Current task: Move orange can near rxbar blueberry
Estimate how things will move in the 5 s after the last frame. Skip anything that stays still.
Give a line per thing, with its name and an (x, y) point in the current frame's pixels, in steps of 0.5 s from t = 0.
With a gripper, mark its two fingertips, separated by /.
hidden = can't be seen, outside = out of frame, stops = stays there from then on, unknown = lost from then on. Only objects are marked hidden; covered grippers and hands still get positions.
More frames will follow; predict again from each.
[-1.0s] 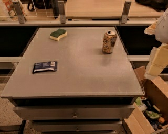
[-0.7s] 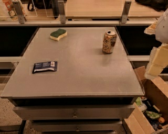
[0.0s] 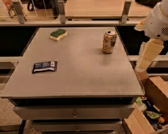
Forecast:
orange can: (109, 42) (109, 42) (109, 42) (109, 42) (109, 42) (109, 43) (107, 43) (99, 43) (83, 47) (67, 52) (56, 56)
robot gripper with yellow fingers: (135, 29)/(139, 70) (126, 25)/(130, 63) (120, 23)/(122, 56) (116, 23)/(118, 53) (113, 23)/(115, 50) (109, 31)/(111, 47) (107, 33)/(108, 45) (98, 33)/(100, 45) (81, 36)/(86, 50) (63, 40)/(70, 55) (52, 43)/(60, 59)

